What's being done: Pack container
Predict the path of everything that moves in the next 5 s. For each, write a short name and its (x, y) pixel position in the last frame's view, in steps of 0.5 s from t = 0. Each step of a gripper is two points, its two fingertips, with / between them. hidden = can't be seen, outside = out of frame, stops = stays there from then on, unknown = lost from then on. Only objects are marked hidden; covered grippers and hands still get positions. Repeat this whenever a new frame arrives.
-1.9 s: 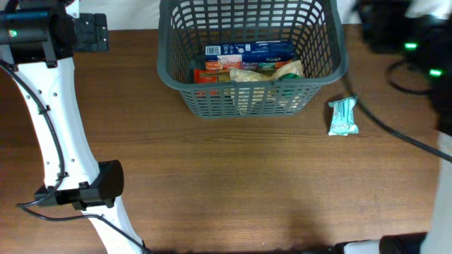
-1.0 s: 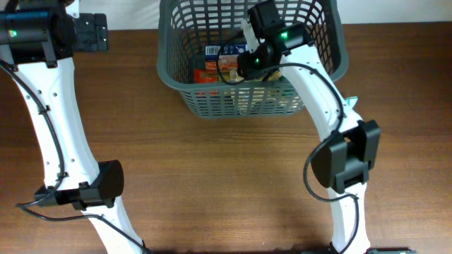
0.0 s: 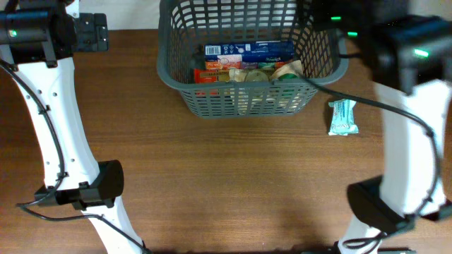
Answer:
teal wipes packet: (343, 116) (343, 116) (343, 116) (372, 92) (402, 68) (407, 46) (315, 39) (248, 50) (230, 75) (221, 100) (221, 100)
robot's right gripper: outside (404, 43)/(442, 56) (339, 99)/(366, 108) (328, 114)/(344, 118) (348, 118)/(353, 120) (411, 21)/(423, 23) (284, 20)/(285, 19) (242, 49)/(242, 49) (230, 74)/(231, 72) (231, 71)/(247, 55) (373, 2)/outside

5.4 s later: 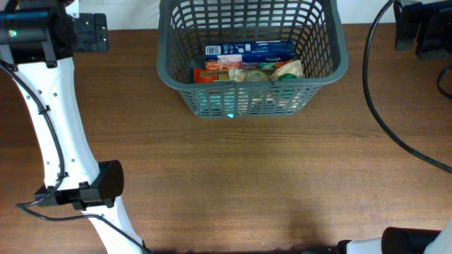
robot's left gripper: (45, 37)/(95, 36) (45, 37)/(95, 36) (45, 37)/(96, 36) (45, 37)/(96, 36) (45, 37)/(96, 36) (45, 37)/(96, 36) (55, 98)/(107, 98) (88, 122)/(138, 125) (124, 159)/(163, 164) stops
robot's right gripper: (399, 5)/outside (393, 10)/outside (367, 131)/(425, 125) (315, 171)/(352, 161) (313, 172)/(349, 163) stops

